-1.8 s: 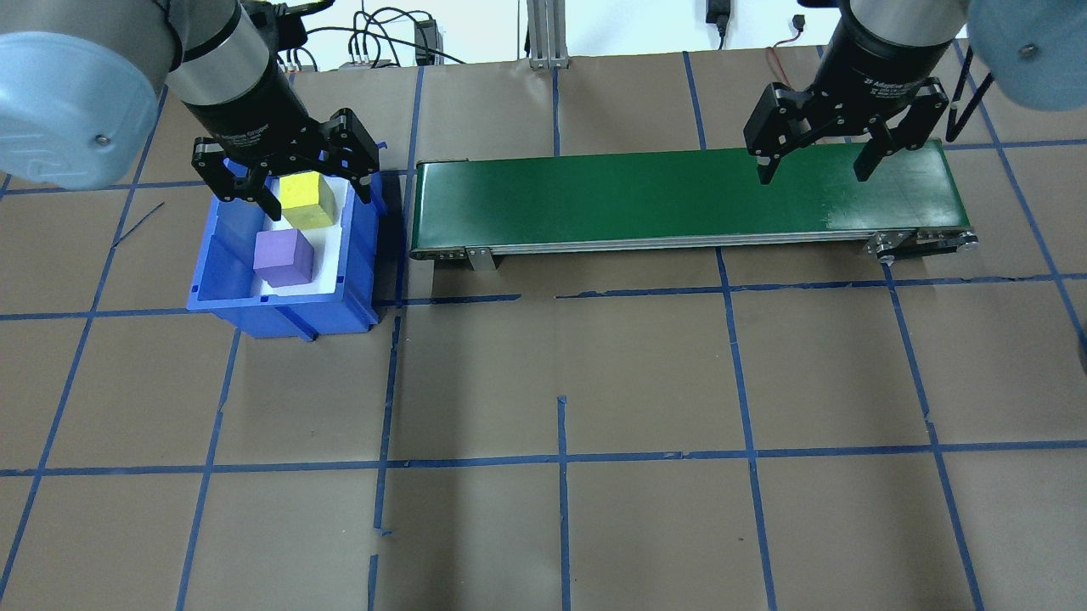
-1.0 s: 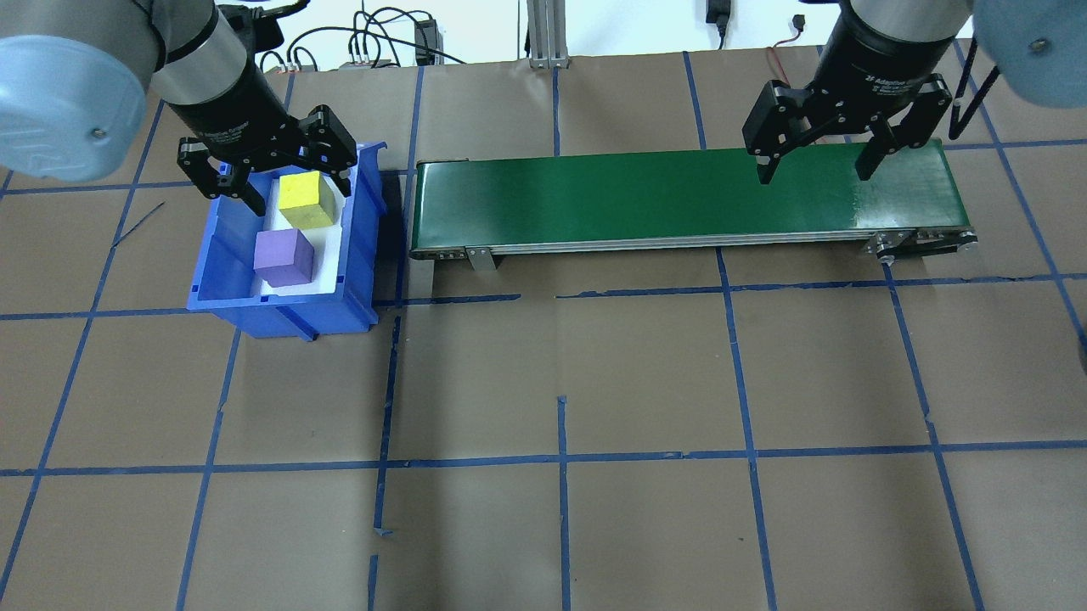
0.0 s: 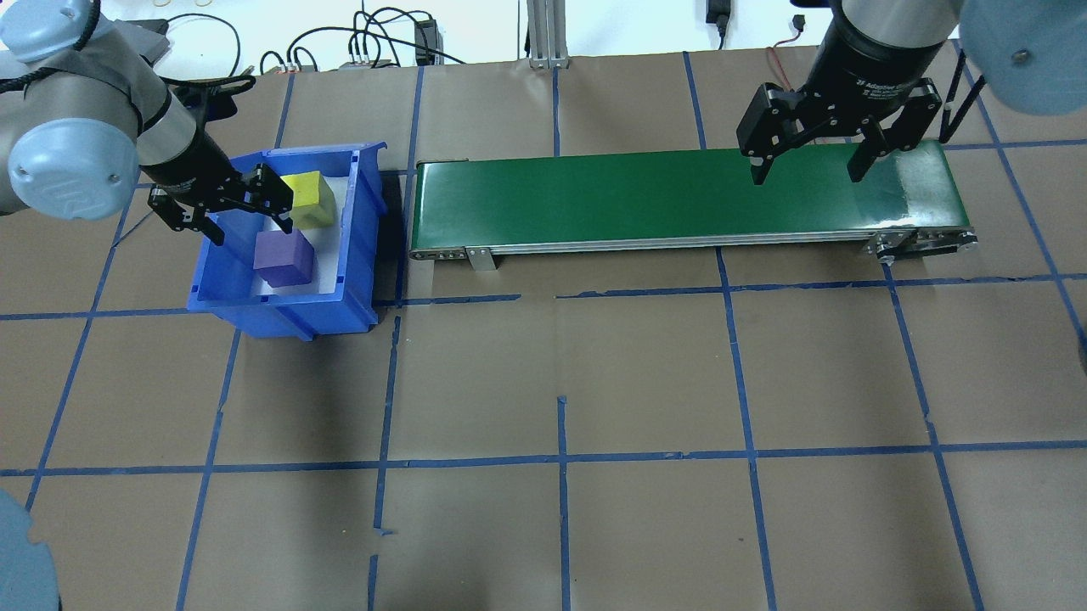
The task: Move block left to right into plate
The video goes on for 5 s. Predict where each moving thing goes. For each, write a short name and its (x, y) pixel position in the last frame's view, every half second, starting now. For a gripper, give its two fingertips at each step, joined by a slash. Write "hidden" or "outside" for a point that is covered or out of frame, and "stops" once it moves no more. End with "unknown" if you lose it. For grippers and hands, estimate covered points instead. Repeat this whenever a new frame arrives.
robot's left gripper: (223, 238)/(287, 227) (233, 250)/(295, 238) (241, 255)/(301, 243) (240, 251)/(301, 239) (252, 245)/(311, 233) (258, 249)/(317, 237) (257, 244)/(316, 233) (254, 242)/(313, 231) (267, 249)/(307, 242) (279, 246)/(297, 243) (270, 218)/(291, 215)

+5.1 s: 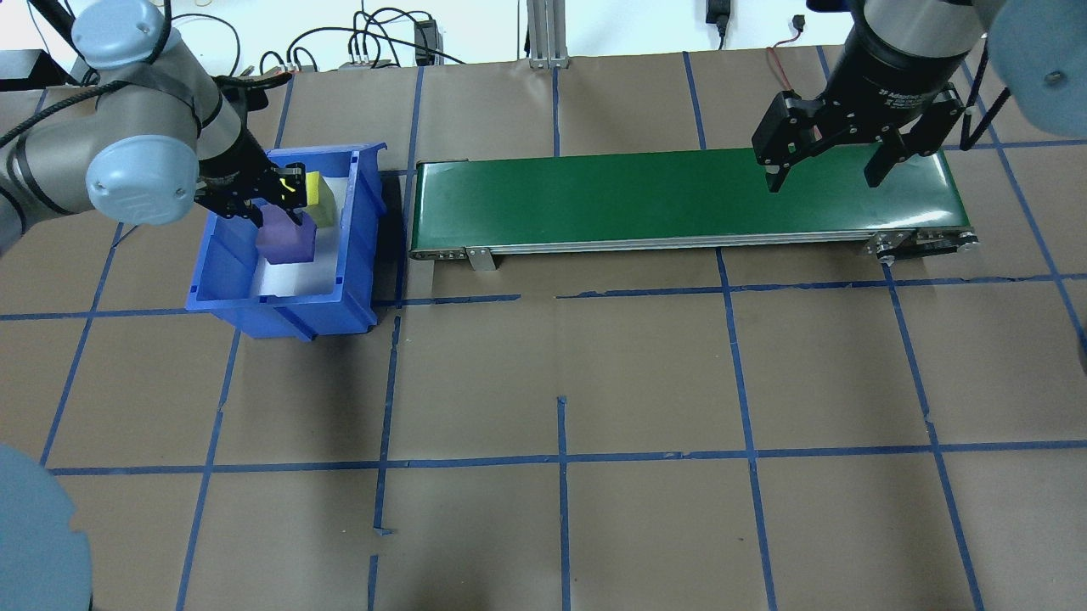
purple cube: (285, 234) (299, 177) (358, 177) (423, 191) (463, 194) (486, 192) (505, 191) (525, 190) (555, 188) (578, 187) (602, 187)
yellow cube: (307, 200) (307, 200) (307, 200) (307, 200) (307, 200) (307, 200) (307, 200) (307, 200) (307, 199) (296, 189) (277, 142)
robot's left gripper: (265, 209)/(288, 207) (286, 159)/(310, 156) (373, 168)/(395, 163) (406, 178)/(465, 161) (402, 165)/(463, 149) (308, 119)/(371, 112) (260, 131)/(321, 125) (263, 161)/(322, 155) (288, 191)/(327, 186) (292, 180)/(312, 178) (261, 125)/(285, 123)

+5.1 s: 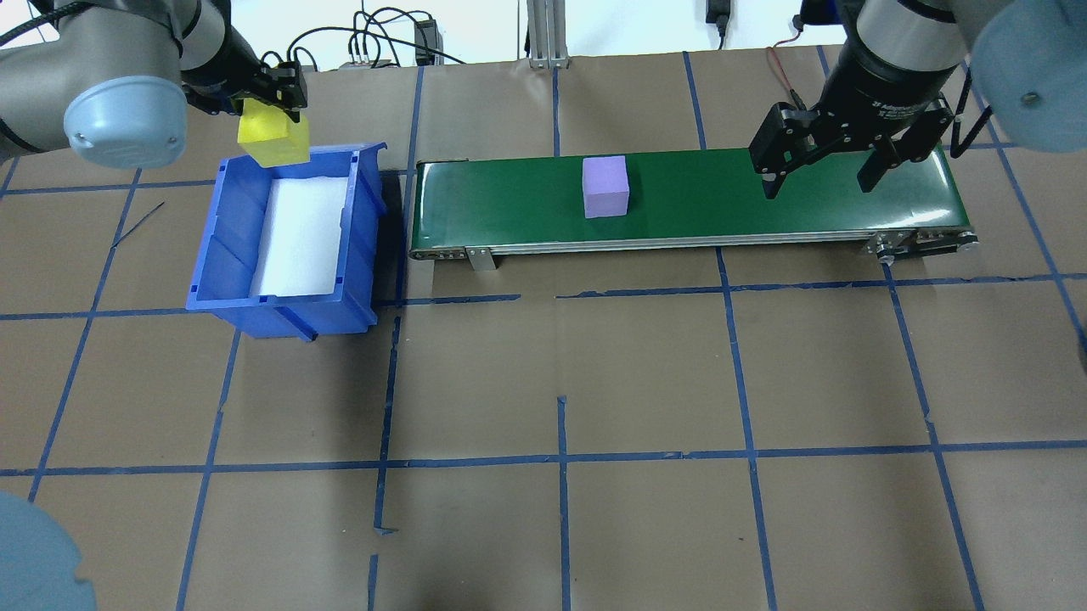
purple cube: (606, 187) (623, 185) (651, 184) (677, 183) (702, 182) (715, 181) (744, 180) (772, 178) (795, 178) (819, 177) (842, 177)
yellow cube: (273, 132) (366, 134) (450, 174) (481, 195) (510, 192) (523, 192) (552, 190) (580, 190) (603, 188) (627, 187) (650, 186)
robot's left gripper: (268, 118)/(293, 116) (392, 127)/(418, 125) (453, 166)/(493, 163) (444, 167)/(502, 164) (350, 121)/(420, 116) (245, 176)/(327, 165) (224, 187)/(307, 175) (224, 187)/(307, 174) (216, 188)/(301, 175) stops
robot's right gripper: (771, 190)/(859, 185) (772, 190)/(860, 185) (788, 185)/(877, 182) (910, 157)/(995, 155) (943, 148)/(1012, 149) (883, 136)/(934, 144) (860, 141)/(904, 150) (847, 143)/(888, 154) (842, 146)/(882, 159) (839, 150)/(879, 163) (837, 155)/(875, 168)

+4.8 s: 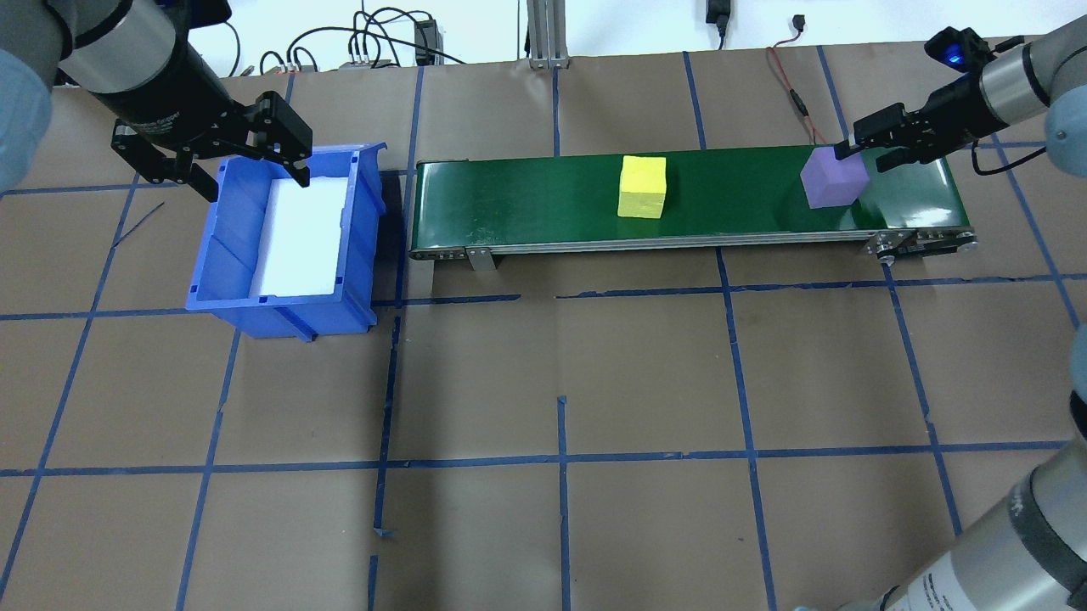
purple cube: (834, 177) (854, 178) (879, 179) (959, 185) hidden hidden hidden hidden hidden hidden hidden
yellow cube: (642, 187) (664, 186) (684, 185) (708, 184) (732, 182) (754, 182) (778, 181) (801, 179) (823, 178) (846, 178) (869, 177)
robot's left gripper: (218, 193)/(304, 179) (220, 195)/(305, 182) (220, 195)/(305, 182) (221, 196)/(306, 183) (221, 196)/(306, 183) (223, 197)/(307, 183) (224, 204)/(309, 190) (226, 209)/(309, 196) stops
robot's right gripper: (837, 154)/(877, 166) (840, 166)/(867, 174) (870, 178)/(883, 180) (936, 168)/(953, 167) outside outside outside outside (1014, 212)/(1078, 226) (929, 152)/(986, 177) (887, 145)/(937, 173)

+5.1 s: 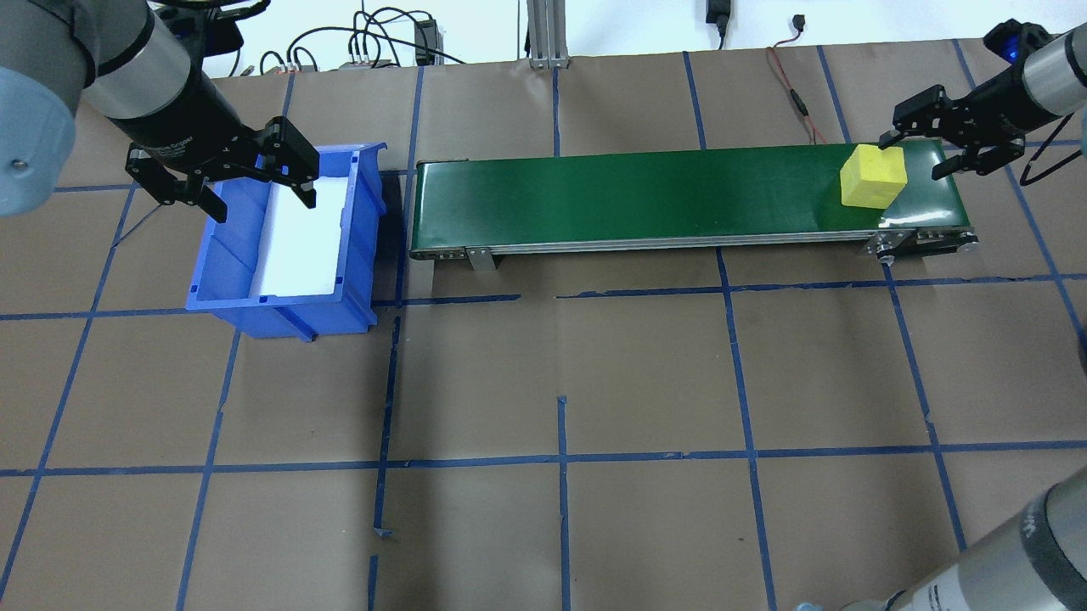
yellow cube: (873, 177) (897, 177) (934, 184) (989, 204) hidden hidden hidden hidden hidden hidden hidden
robot's right gripper: (882, 145)/(932, 174) (875, 158)/(913, 177) (912, 187)/(926, 190) (1022, 245)/(1044, 248) outside outside outside outside (997, 233)/outside (824, 170)/(921, 178) (739, 180)/(834, 184)

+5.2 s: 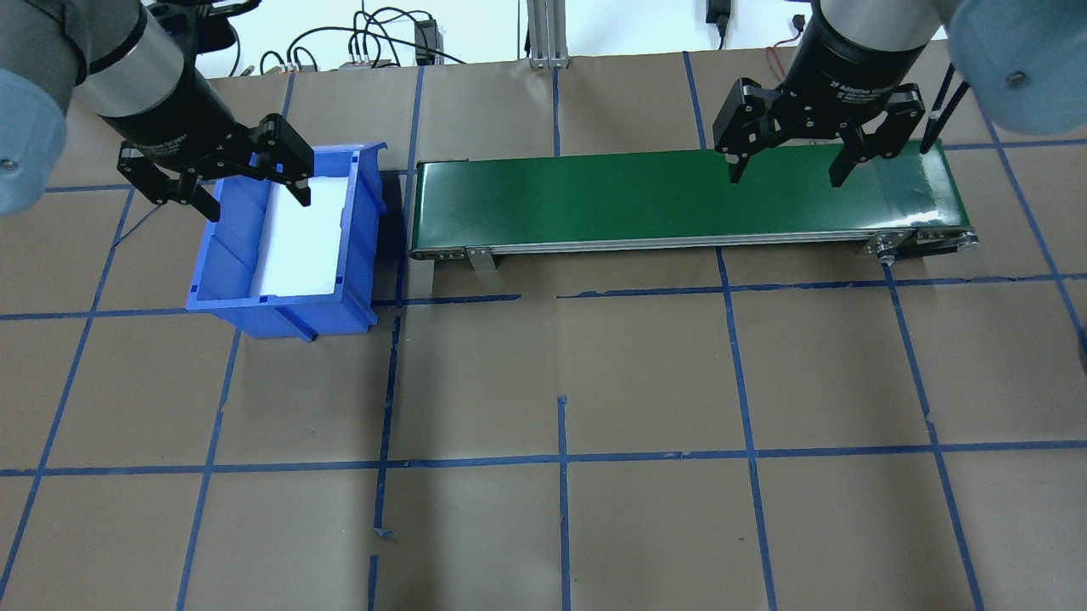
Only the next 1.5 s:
robot's left gripper: (220, 214)/(305, 199) (220, 222)/(306, 203) (218, 233)/(305, 212) (210, 236)/(298, 215)

